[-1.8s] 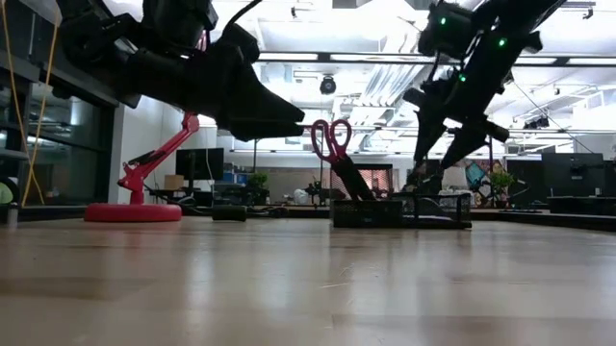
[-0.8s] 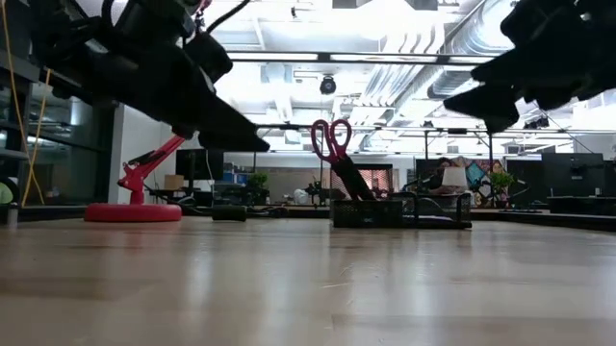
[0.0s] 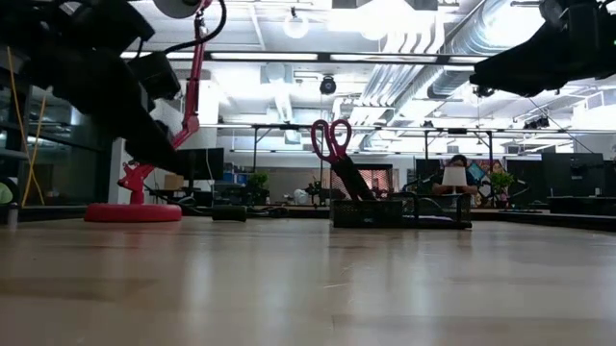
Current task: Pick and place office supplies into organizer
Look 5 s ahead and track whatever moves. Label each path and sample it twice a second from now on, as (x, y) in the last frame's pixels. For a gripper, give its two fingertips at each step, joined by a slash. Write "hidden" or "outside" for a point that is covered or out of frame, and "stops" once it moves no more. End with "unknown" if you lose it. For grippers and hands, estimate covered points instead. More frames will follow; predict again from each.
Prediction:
robot's left gripper: (189, 163)/(174, 144) (112, 145)/(25, 112) outside outside outside outside outside outside outside outside outside

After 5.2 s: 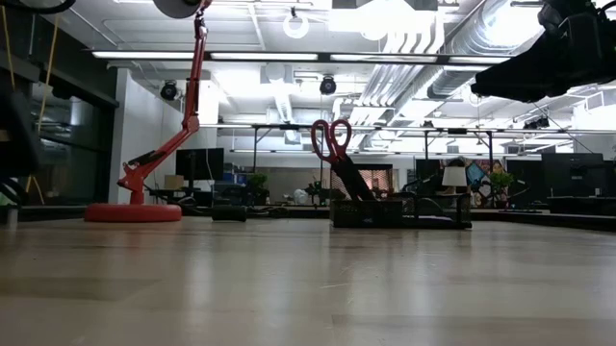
yellow sticky note pad: (2, 136) (64, 113) (104, 100) (149, 81) (209, 57) (257, 79) (289, 63) (304, 64) (318, 86) (334, 125) (352, 150)
robot's left gripper: outside outside (127, 82)/(110, 80) (164, 58)/(155, 55) (225, 48)/(225, 40) (263, 72)/(264, 64) (297, 56)/(299, 48) (319, 53)/(323, 45) (323, 79)/(326, 74) (335, 113)/(338, 111) (363, 136)/(366, 136)

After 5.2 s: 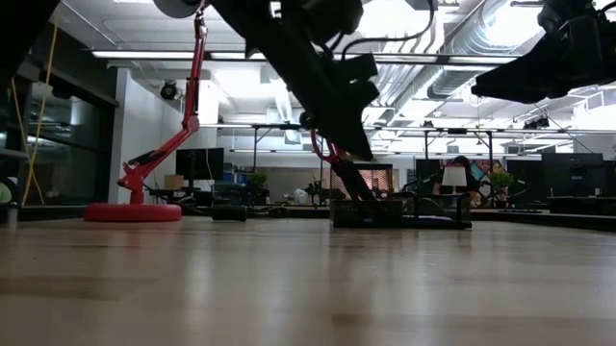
yellow sticky note pad: (359, 159) (354, 174) (354, 177) (367, 212) (372, 226) stops
robot's left gripper: (365, 148)/(368, 149) (364, 166)/(366, 167) (363, 168)/(365, 169) (364, 169)/(371, 172) (364, 177)/(369, 183) (368, 173)/(370, 175) (378, 200)/(378, 204) (387, 206)/(386, 210) (374, 209)/(373, 213) (376, 208)/(378, 211) (363, 211)/(366, 214)
robot's right gripper: (474, 83)/(470, 91) (475, 86)/(471, 93) (476, 89)/(471, 96) (476, 89)/(471, 96) (476, 89)/(471, 96) (476, 89)/(471, 96) (477, 96)/(472, 101) stops

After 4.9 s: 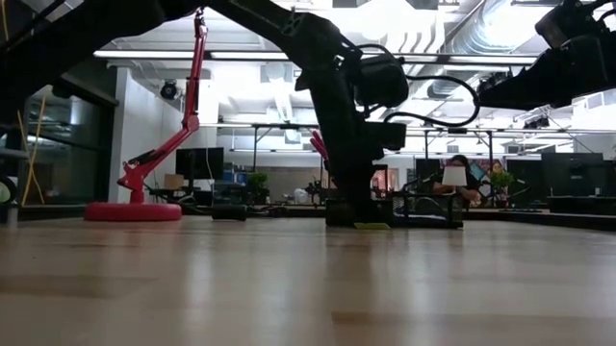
robot's left gripper: (362, 211)/(366, 214) (360, 214)/(373, 212) (375, 213)/(400, 207) (349, 204)/(370, 200) (345, 202)/(366, 193) (341, 204)/(363, 201) (388, 190)/(417, 184) (388, 185)/(416, 181) (355, 193)/(388, 187) (335, 196)/(367, 193) (335, 193)/(360, 193)

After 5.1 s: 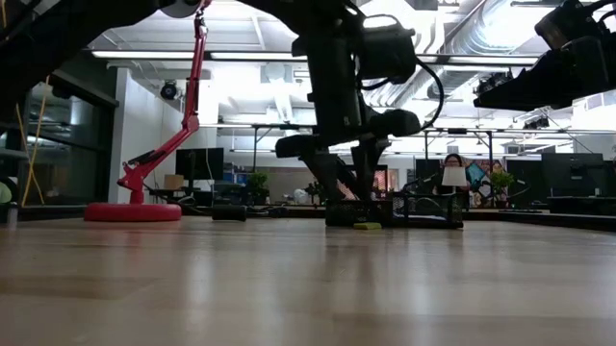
robot's left gripper: (337, 194)/(363, 193) (339, 199)/(364, 198) (351, 218)/(375, 218) (356, 218)/(380, 218) (351, 228)/(374, 230) (349, 228)/(373, 231) (349, 226)/(373, 229) (353, 226)/(368, 228) (359, 228)/(364, 228) (355, 221)/(362, 222) (359, 219)/(366, 220)

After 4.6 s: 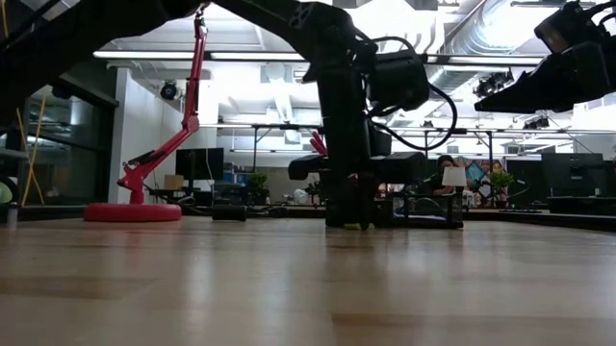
yellow sticky note pad: (359, 226) (366, 219) (359, 199) (355, 184) (361, 185) (370, 182) (370, 193) hidden hidden hidden hidden
robot's left gripper: (355, 221)/(362, 222) (361, 212)/(368, 213) (363, 171)/(370, 171) (351, 177)/(357, 177) (355, 179)/(361, 179) (367, 173)/(373, 173) (361, 179)/(369, 179) (343, 185)/(369, 186) (402, 172)/(427, 164) (462, 138)/(505, 120) (401, 119)/(426, 84)

